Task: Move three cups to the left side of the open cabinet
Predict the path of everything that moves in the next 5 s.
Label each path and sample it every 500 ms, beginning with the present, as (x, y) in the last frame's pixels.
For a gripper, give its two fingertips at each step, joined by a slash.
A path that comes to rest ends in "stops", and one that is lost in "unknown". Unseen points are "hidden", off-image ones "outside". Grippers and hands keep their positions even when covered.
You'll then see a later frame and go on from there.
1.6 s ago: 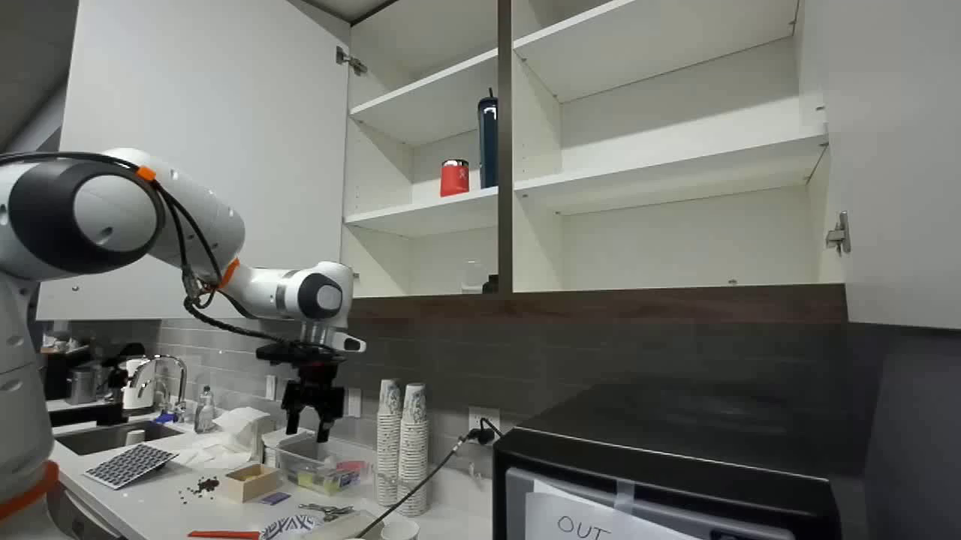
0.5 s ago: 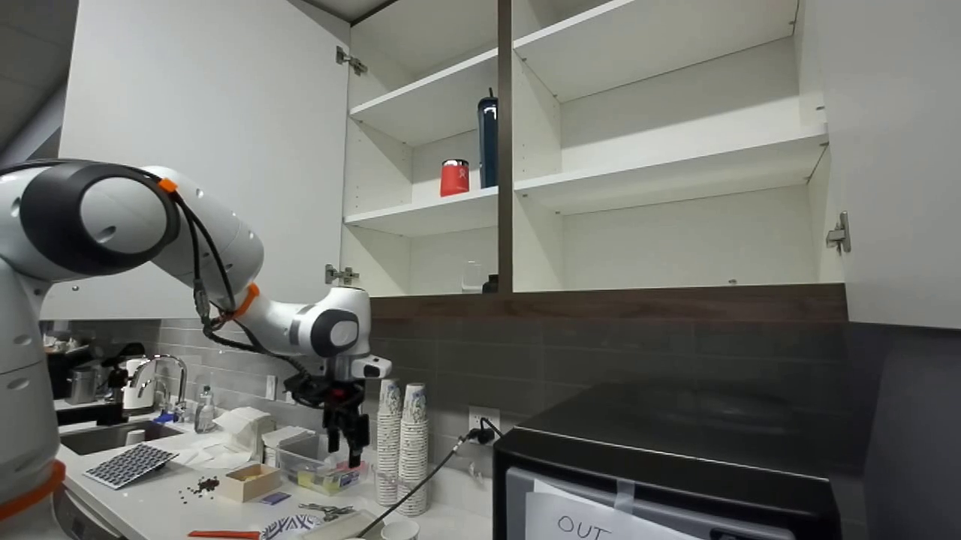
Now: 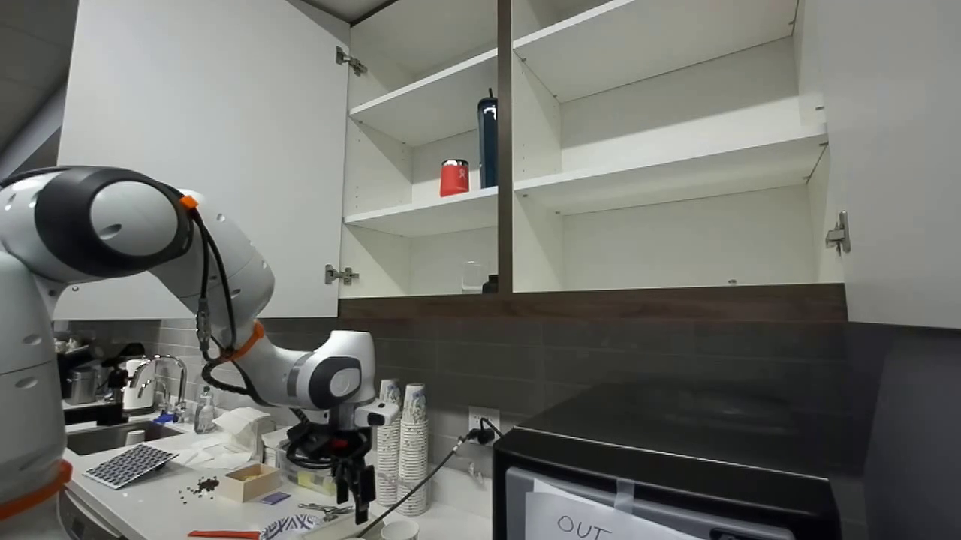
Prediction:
patterned paper cup: hidden hidden hidden hidden hidden hidden hidden (389, 499) (387, 496) (393, 506) (403, 532)
gripper: (362, 521)/(343, 503) (369, 525)/(353, 507) outside outside outside outside outside (396, 508)/(396, 507) (390, 497)/(389, 496) (395, 503)/(395, 502) (404, 512)/(397, 502)

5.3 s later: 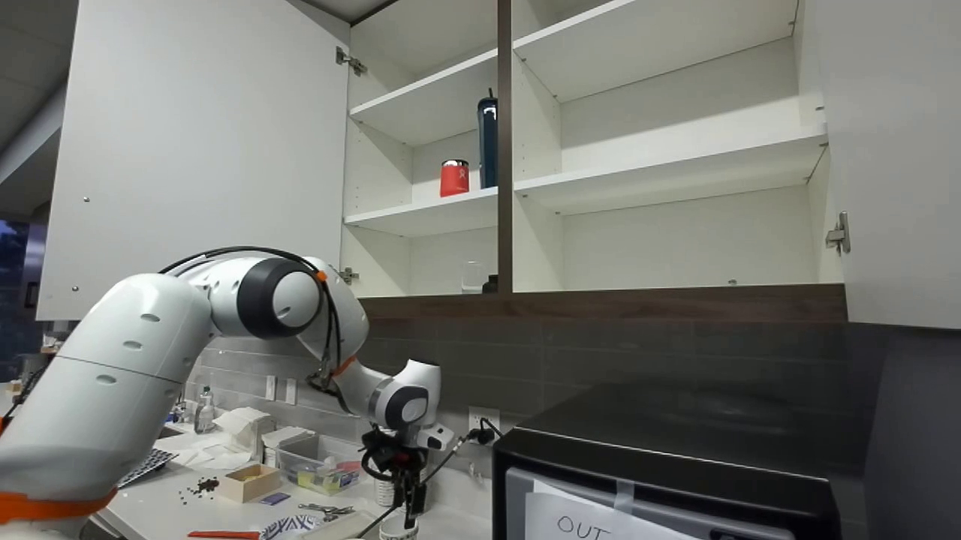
patterned paper cup: hidden hidden hidden hidden hidden hidden hidden (380, 482) (386, 497) (393, 513) (399, 530)
gripper: (409, 527)/(398, 508) outside/(373, 535) outside outside outside outside (361, 508)/(360, 507) (384, 474)/(383, 473) (400, 485)/(399, 484) (403, 502)/(401, 496) (403, 520)/(395, 500)

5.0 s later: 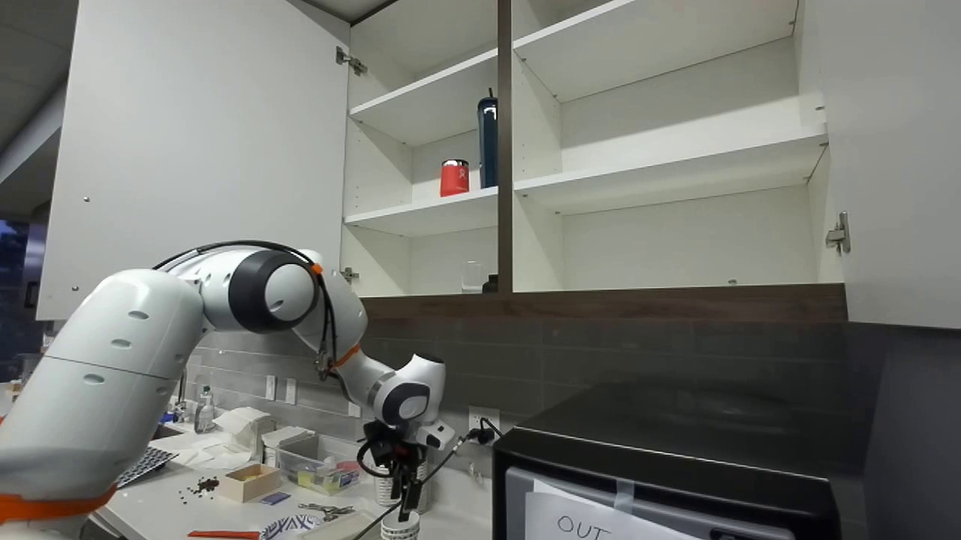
patterned paper cup: (399, 536) (399, 536) (399, 536) (399, 528) (398, 511) (371, 476) (338, 449) (322, 444) (324, 406) (327, 365) (329, 324)
patterned paper cup: (399, 534) (399, 534) (399, 534) (399, 524) (398, 505) (371, 470) (338, 441) (322, 437) (323, 399) (324, 359) (326, 319)
patterned paper cup: (399, 530) (399, 531) (398, 532) (399, 520) (398, 499) (371, 463) (338, 434) (322, 429) (322, 392) (322, 352) (323, 313)
gripper: (403, 520)/(395, 500) outside/(390, 530) outside (400, 531)/(399, 530) (404, 504)/(403, 502) (376, 463)/(376, 462) (343, 433)/(343, 431) (332, 429)/(331, 428) (310, 359)/(308, 358) (336, 315)/(334, 315) (337, 305)/(335, 304)

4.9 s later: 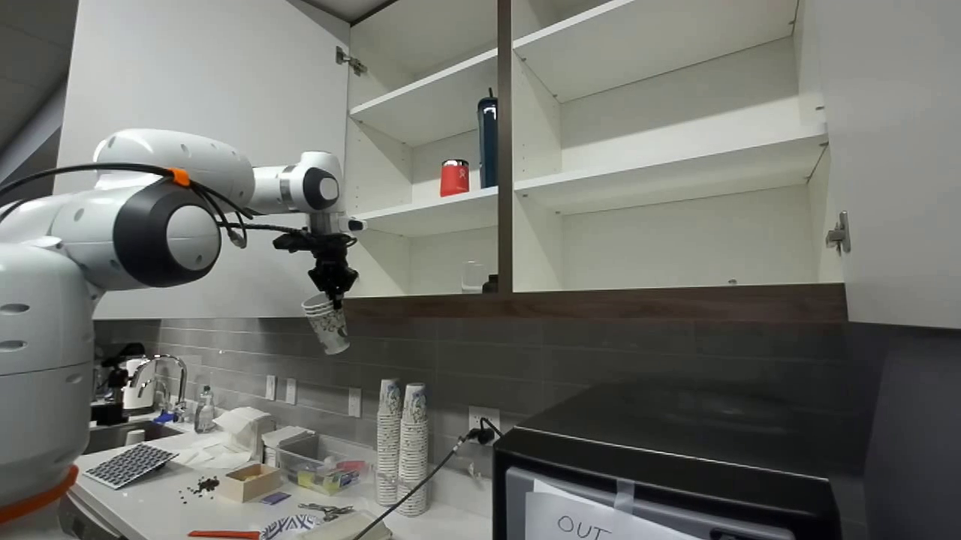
patterned paper cup: (329, 330) (332, 288) (342, 276) (353, 278) (362, 276) (368, 270) (376, 270) (394, 267) (392, 268) (403, 266) (411, 266)
patterned paper cup: (326, 324) (329, 283) (339, 272) (351, 273) (359, 272) (365, 266) (373, 266) (391, 263) (391, 264) (402, 261) (410, 261)
patterned paper cup: (323, 318) (326, 277) (336, 266) (348, 268) (356, 267) (362, 261) (370, 261) (388, 258) (389, 259) (399, 257) (408, 256)
gripper: (339, 309)/(337, 309) (332, 263)/(330, 263) (354, 259)/(353, 259) (358, 260)/(357, 260) (367, 261)/(366, 261) (372, 256)/(371, 256) (379, 259)/(378, 259) (393, 259)/(393, 259) (390, 262)/(389, 261) (399, 260)/(399, 259) (402, 257)/(403, 256)

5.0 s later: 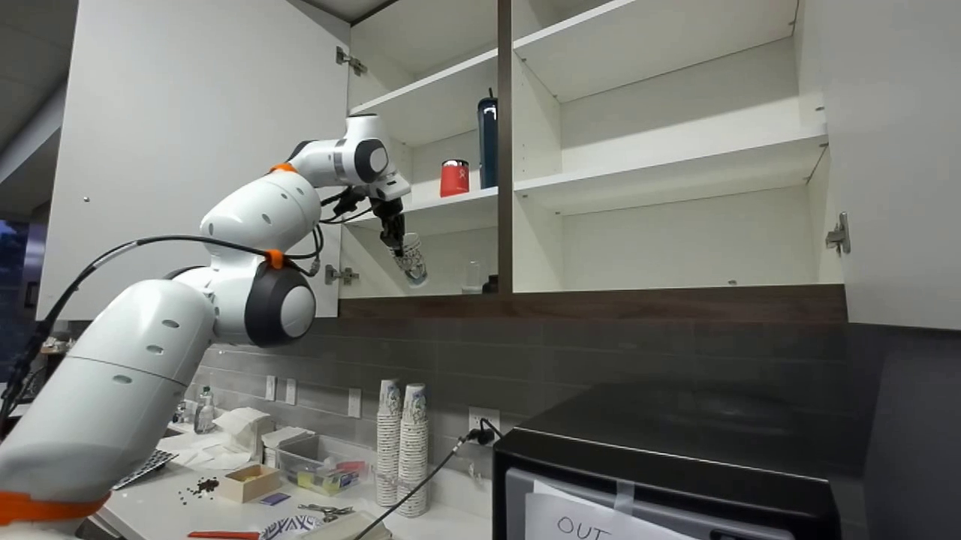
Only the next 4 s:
gripper: (402, 257)/(403, 256) (401, 262)/(402, 261) (399, 265)/(405, 259) (400, 266)/(411, 250) (399, 265)/(406, 246) (398, 263)/(405, 245) (385, 252)/(386, 238) (381, 243)/(370, 235) (384, 237)/(360, 233)

